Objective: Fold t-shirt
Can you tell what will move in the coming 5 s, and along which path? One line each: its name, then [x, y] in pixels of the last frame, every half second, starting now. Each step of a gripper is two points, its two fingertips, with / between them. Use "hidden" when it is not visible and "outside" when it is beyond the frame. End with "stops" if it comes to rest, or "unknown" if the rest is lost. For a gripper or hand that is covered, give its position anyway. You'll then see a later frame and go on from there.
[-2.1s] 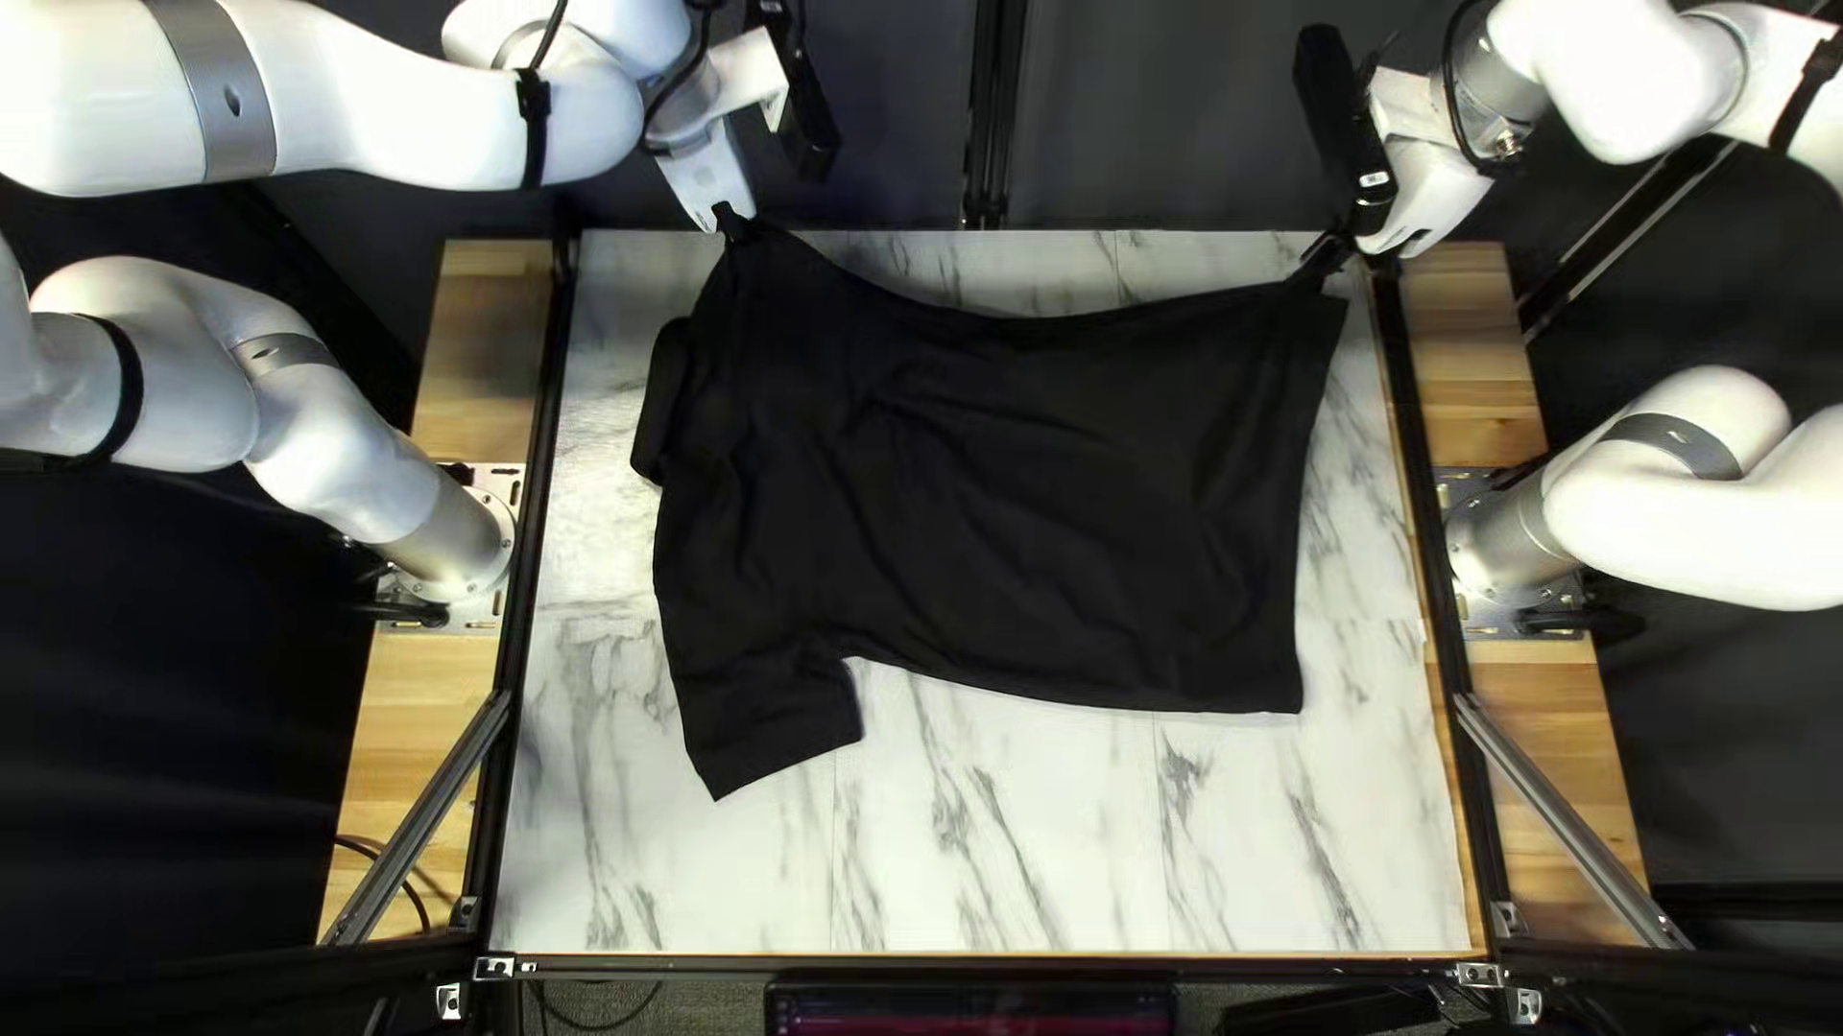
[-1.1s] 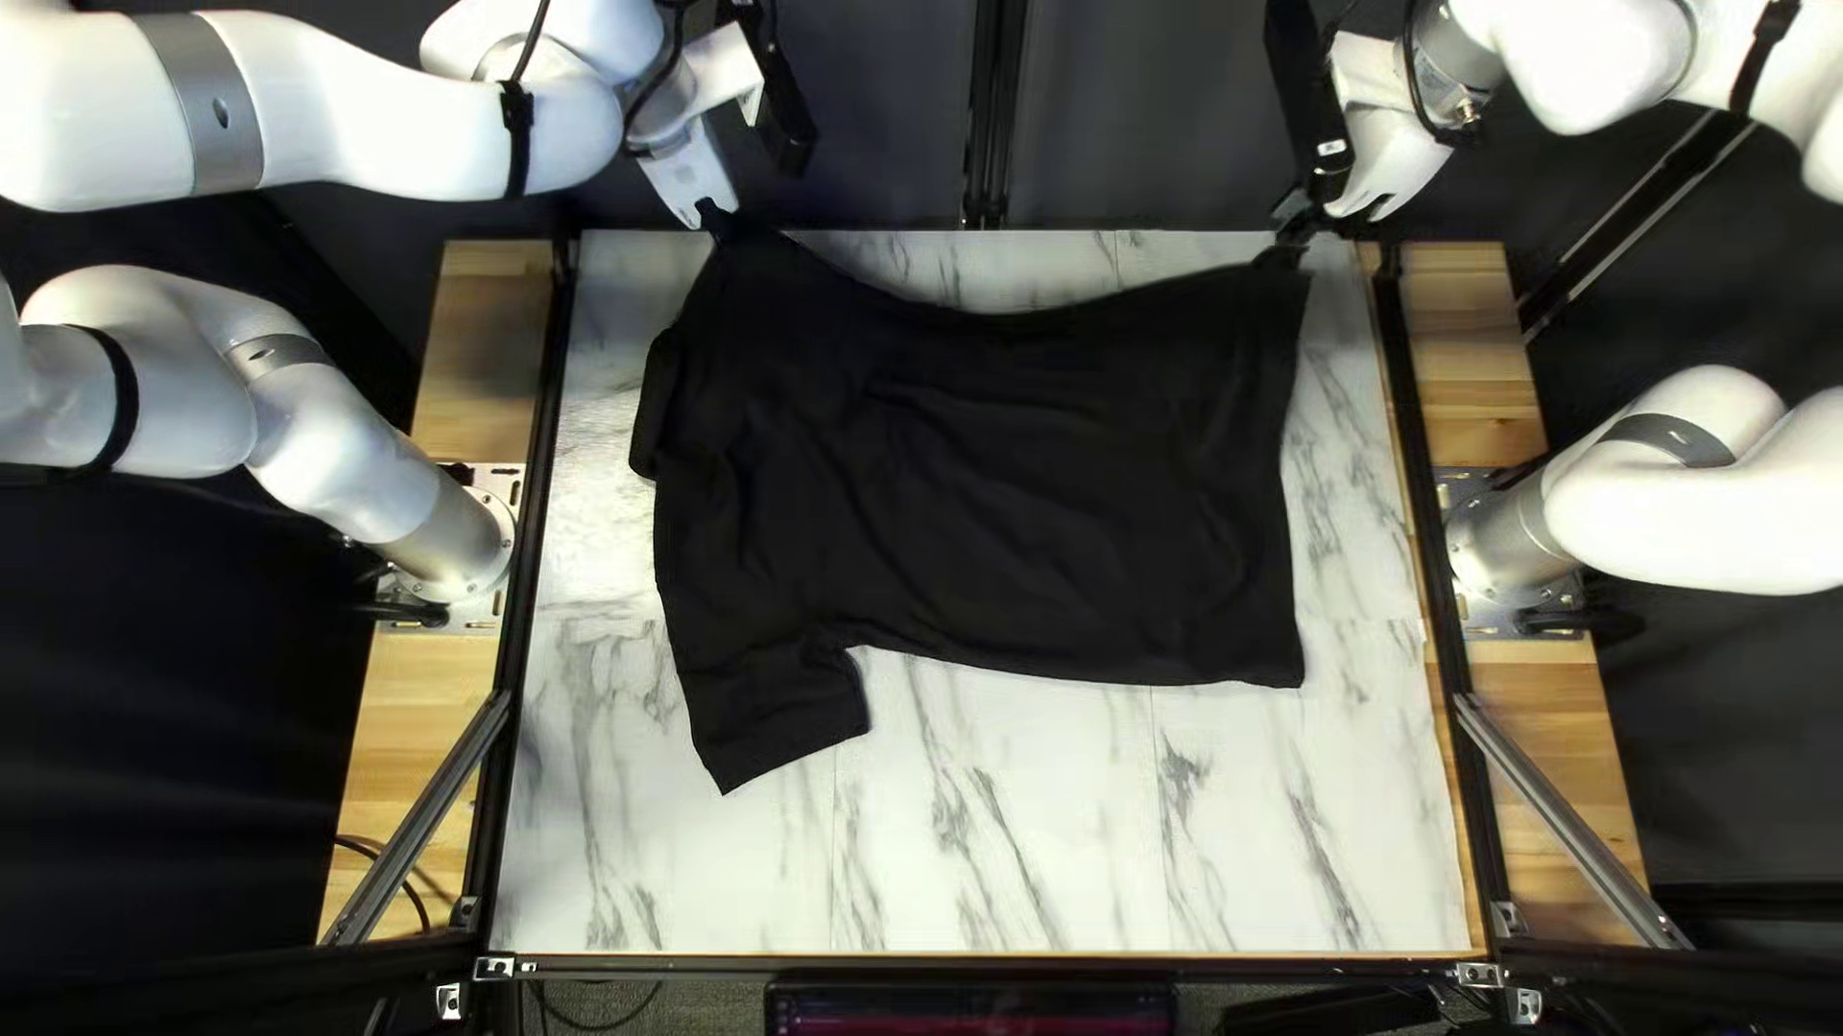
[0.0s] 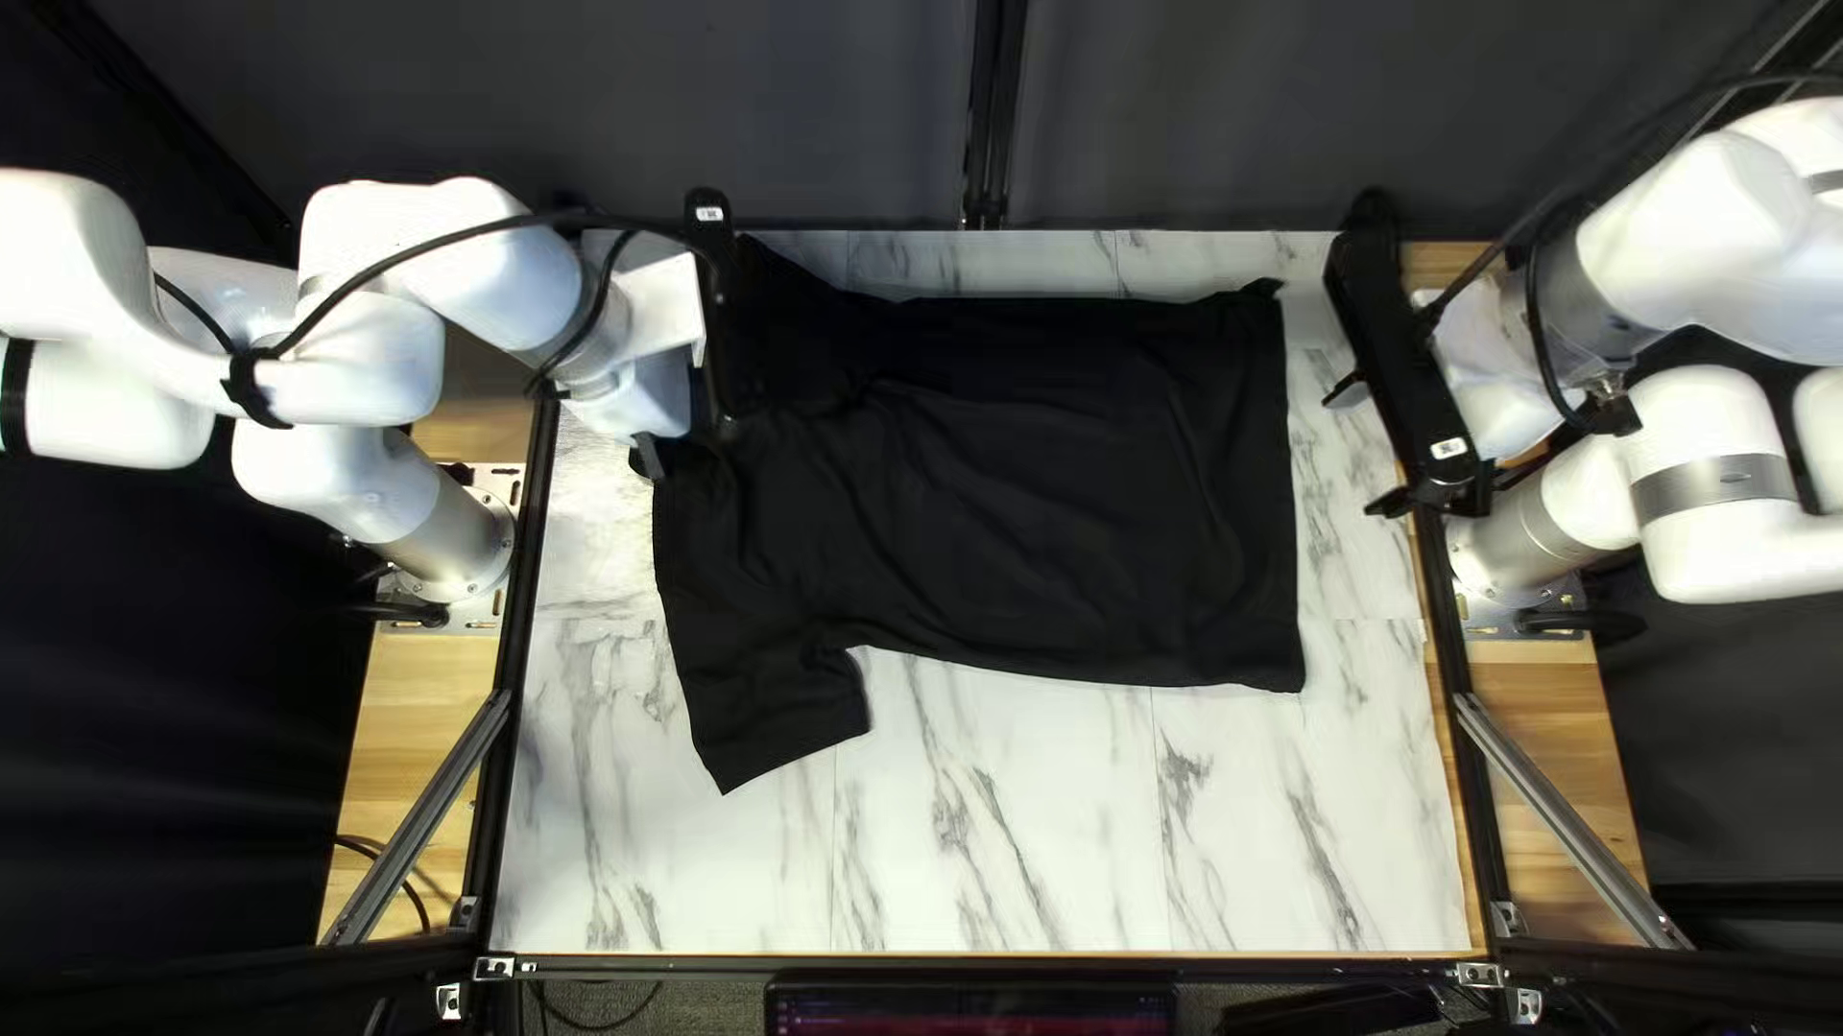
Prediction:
left gripper: [657, 478]/[731, 437] [665, 543]/[703, 480] [672, 608]/[675, 523] [697, 652]/[683, 559] [729, 664]/[719, 578] [750, 678]/[749, 592] [749, 682]/[749, 595] [746, 685]/[746, 598] [719, 666]/[720, 578] [691, 647]/[693, 556] [668, 627]/[671, 535]
right gripper: [1325, 400]/[1368, 509] [1307, 476]/[1355, 586] [1289, 553]/[1343, 662] [1270, 603]/[1324, 705] [1256, 615]/[1305, 707] [1250, 619]/[1299, 711] [1247, 640]/[1291, 729] [1250, 664]/[1293, 750] [1253, 654]/[1295, 739] [1256, 643]/[1297, 727] [1259, 634]/[1299, 716]

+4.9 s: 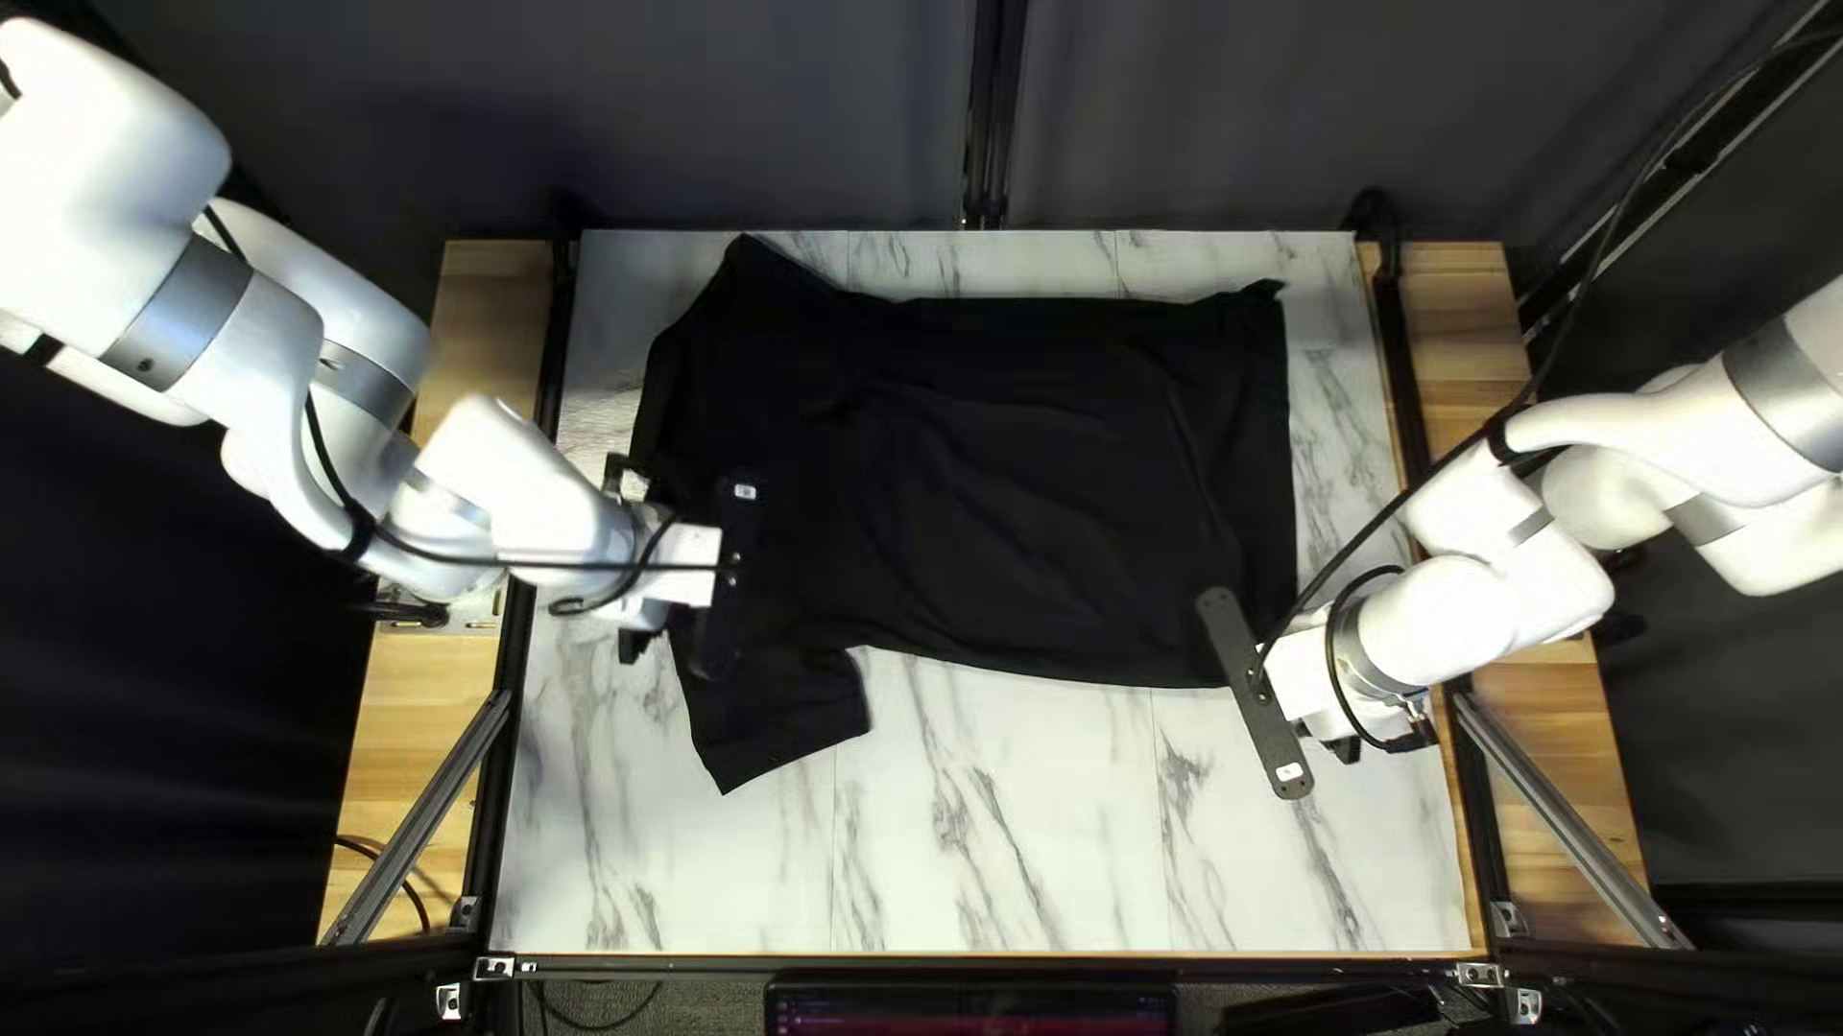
left gripper: [668, 630]/[671, 538] [666, 608]/[669, 518] [666, 603]/[670, 515] [668, 610]/[674, 525] [666, 609]/[674, 531] [669, 584]/[676, 538] [669, 576]/[673, 552] [663, 587]/[666, 575] [649, 613]/[652, 602] [643, 623]/[646, 612] [639, 630]/[642, 619]
right gripper: [1258, 633]/[1299, 717] [1260, 637]/[1299, 715] [1261, 639]/[1299, 714] [1261, 639]/[1299, 714] [1262, 641]/[1298, 712] [1268, 653]/[1292, 701] [1273, 665]/[1288, 692] [1278, 673]/[1284, 685] [1275, 670]/[1281, 682] stops

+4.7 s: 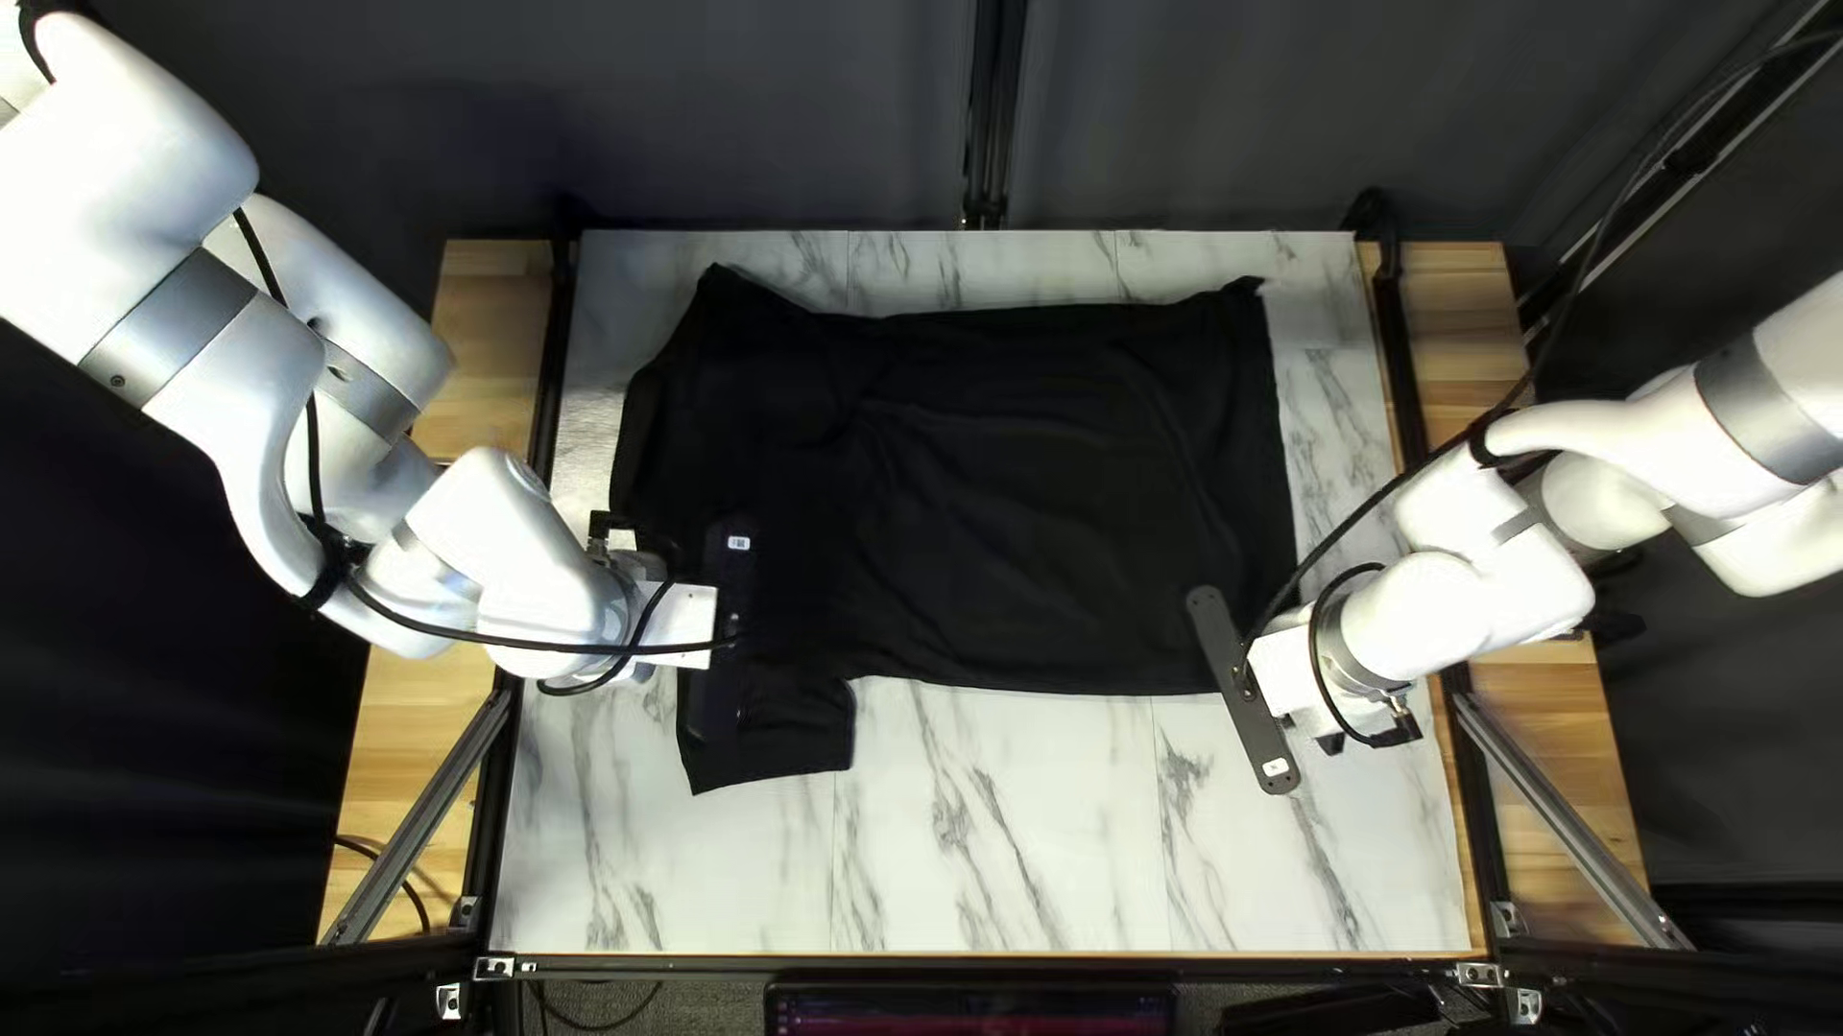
left gripper: [642, 627]/[645, 616] [637, 632]/[639, 621] [633, 637]/[633, 625] [631, 590]/[631, 579] [629, 534]/[629, 523] [625, 511]/[625, 499] [627, 514]/[627, 503] [628, 518]/[628, 506] [622, 539]/[622, 527] [617, 560]/[617, 548] [618, 554]/[618, 543]
right gripper: [1261, 662]/[1267, 673] [1270, 665]/[1275, 677] [1278, 669]/[1284, 681] [1284, 627]/[1290, 638] [1280, 571]/[1285, 582] [1270, 535]/[1276, 546] [1270, 525]/[1276, 537] [1270, 515]/[1276, 527] [1270, 544]/[1276, 556] [1270, 575]/[1276, 586] [1266, 576]/[1272, 588]

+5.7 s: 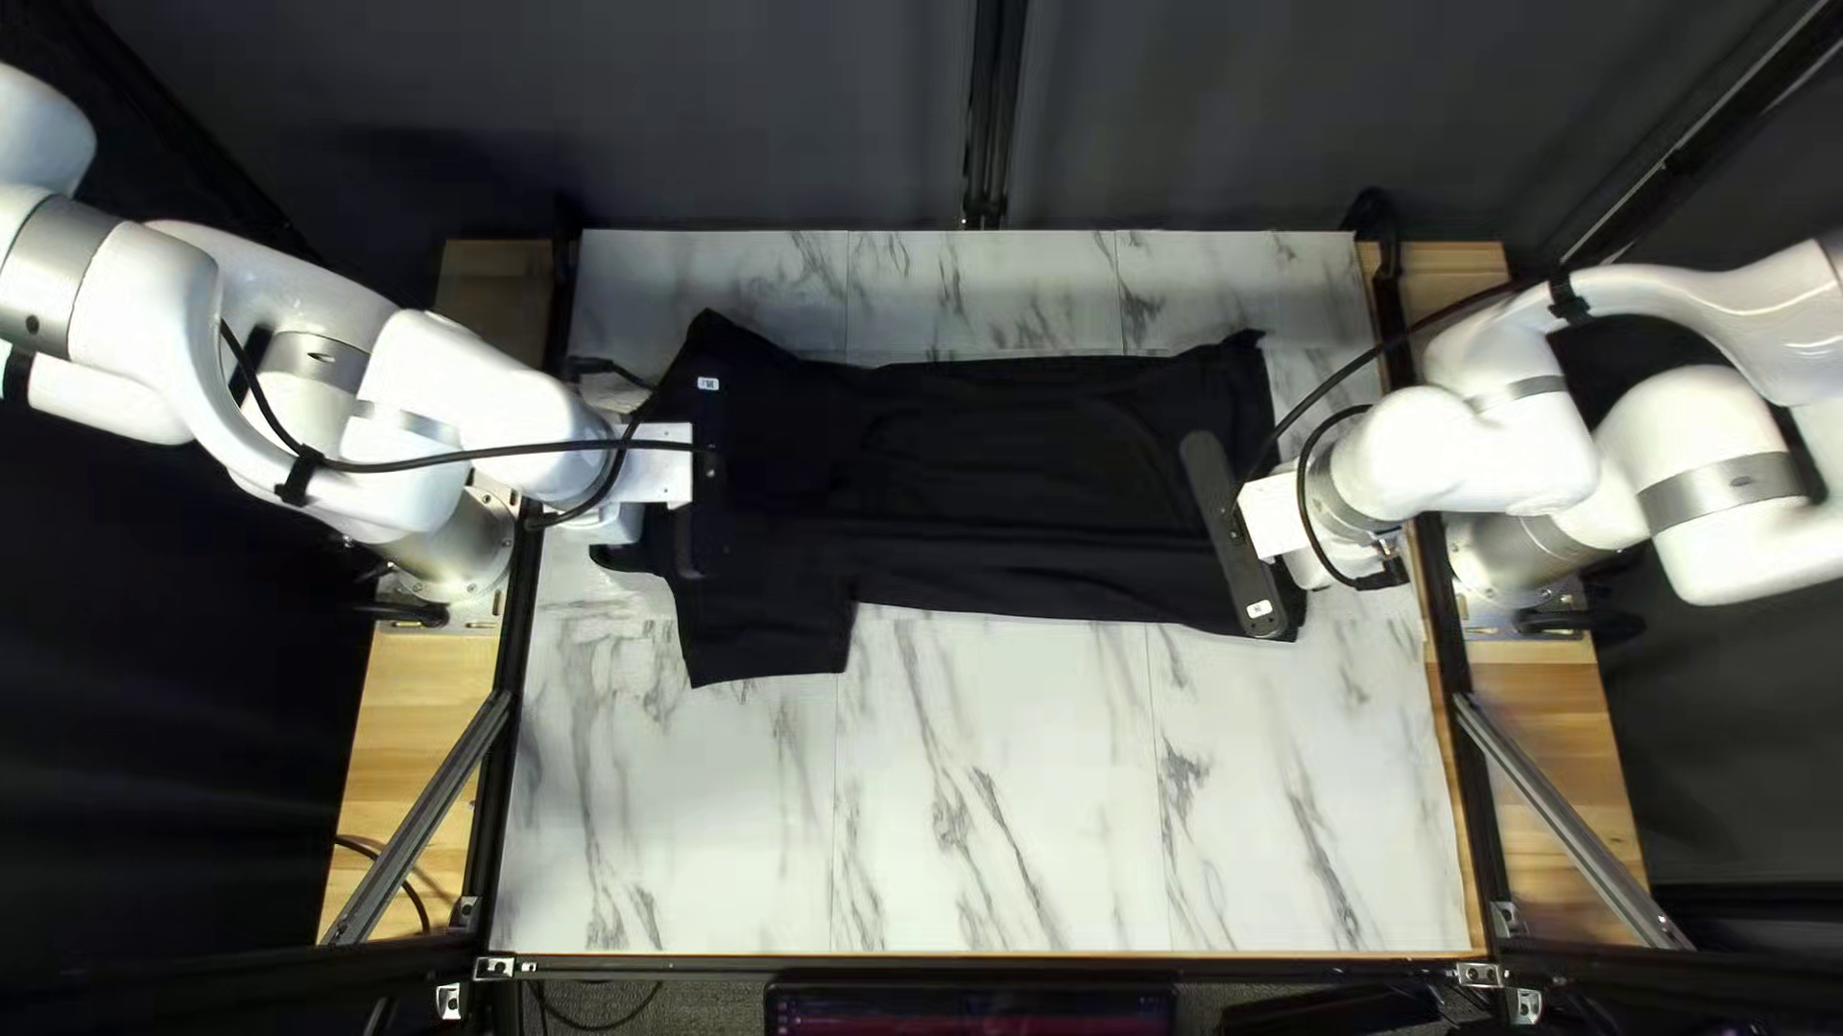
left gripper: [634, 492]/[634, 481] [636, 496]/[636, 468] [636, 536]/[636, 450] [642, 566]/[639, 472] [639, 525]/[654, 434] [643, 549]/[656, 458] [650, 585]/[656, 491] [659, 612]/[660, 516] [652, 583]/[657, 486] [643, 540]/[654, 445] [642, 535]/[654, 440]
right gripper: [1253, 521]/[1258, 532] [1241, 511]/[1254, 540] [1247, 496]/[1285, 582] [1257, 539]/[1298, 631] [1251, 540]/[1291, 632] [1251, 540]/[1291, 632] [1253, 541]/[1293, 633] [1248, 544]/[1288, 636] [1252, 513]/[1296, 607] [1263, 468]/[1313, 565] [1264, 460]/[1316, 558]

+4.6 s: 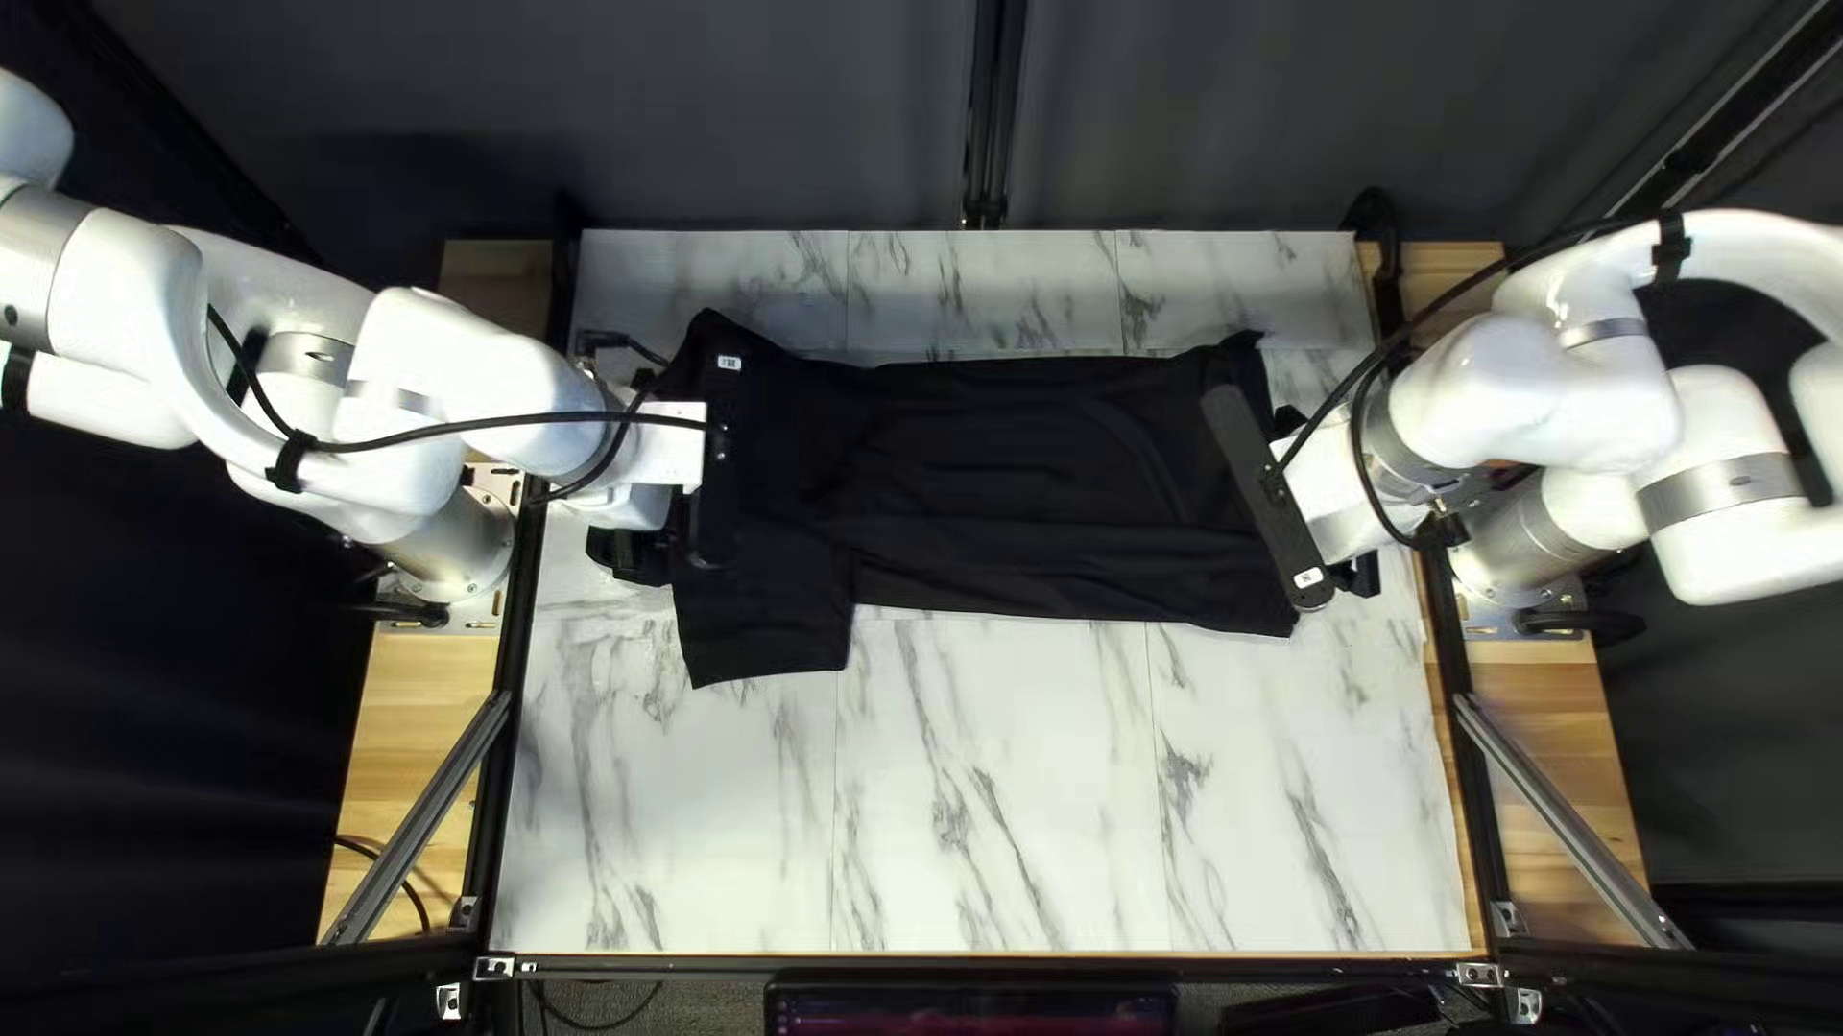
left gripper: [642, 535]/[654, 440] [642, 535]/[654, 440] [649, 485]/[698, 417] [682, 390]/[750, 365] [685, 358]/[757, 348] [680, 350]/[748, 343] [676, 342]/[740, 336] [675, 333]/[728, 328] [681, 333]/[715, 329] [684, 347]/[706, 344] [685, 361]/[700, 358]
right gripper: [1264, 460]/[1316, 558] [1264, 460]/[1316, 558] [1246, 391]/[1295, 475] [1218, 340]/[1271, 411] [1209, 328]/[1264, 394] [1208, 328]/[1262, 393] [1205, 328]/[1260, 392] [1204, 328]/[1258, 391] [1206, 328]/[1258, 389] [1209, 331]/[1256, 383] [1218, 338]/[1248, 371]

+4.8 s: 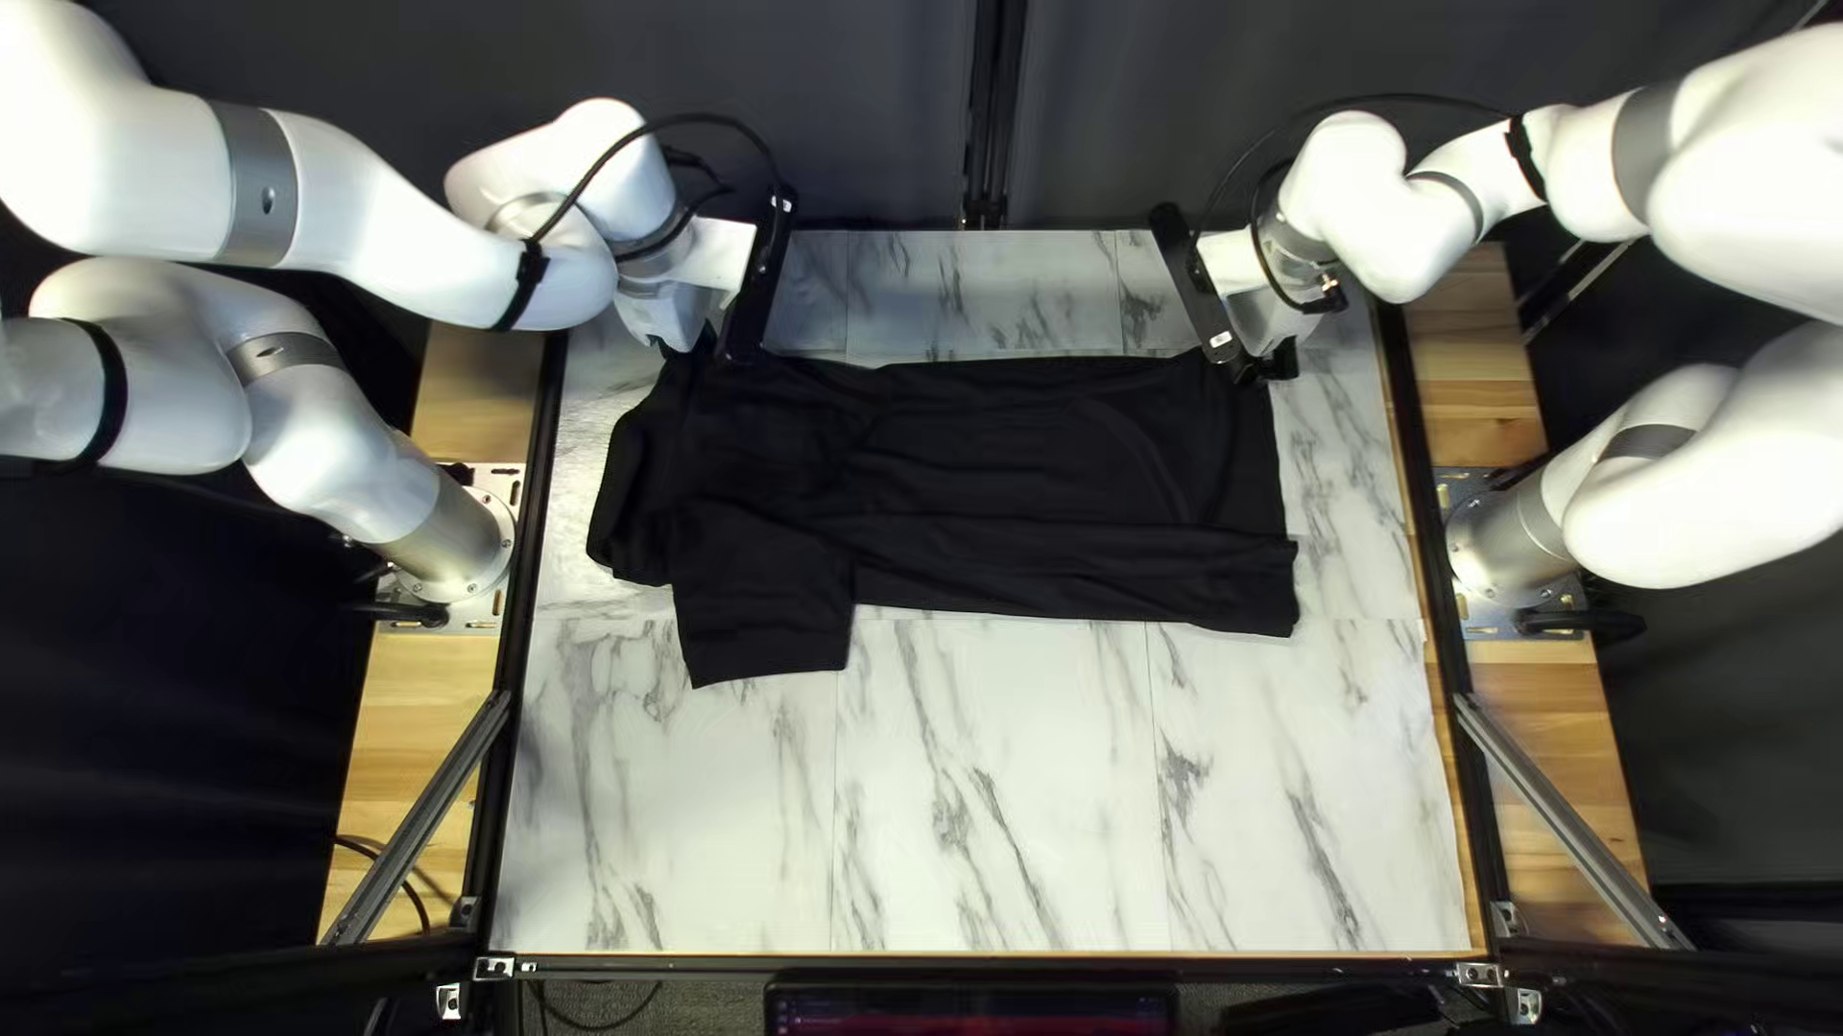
left gripper: [685, 360]/[700, 357] [685, 362]/[700, 360] [671, 366]/[685, 363] [649, 390]/[663, 388] [632, 421]/[646, 418] [631, 423]/[645, 420] [631, 421]/[645, 419] [632, 412]/[647, 409] [637, 398]/[652, 394] [637, 418]/[659, 412] [628, 391]/[668, 381]
right gripper: [1212, 334]/[1253, 377] [1229, 348]/[1239, 358] [1244, 348]/[1253, 357] [1261, 373]/[1269, 382] [1264, 419]/[1273, 428] [1272, 442]/[1281, 451] [1274, 448]/[1283, 457] [1276, 453]/[1284, 462] [1275, 458]/[1284, 468] stops

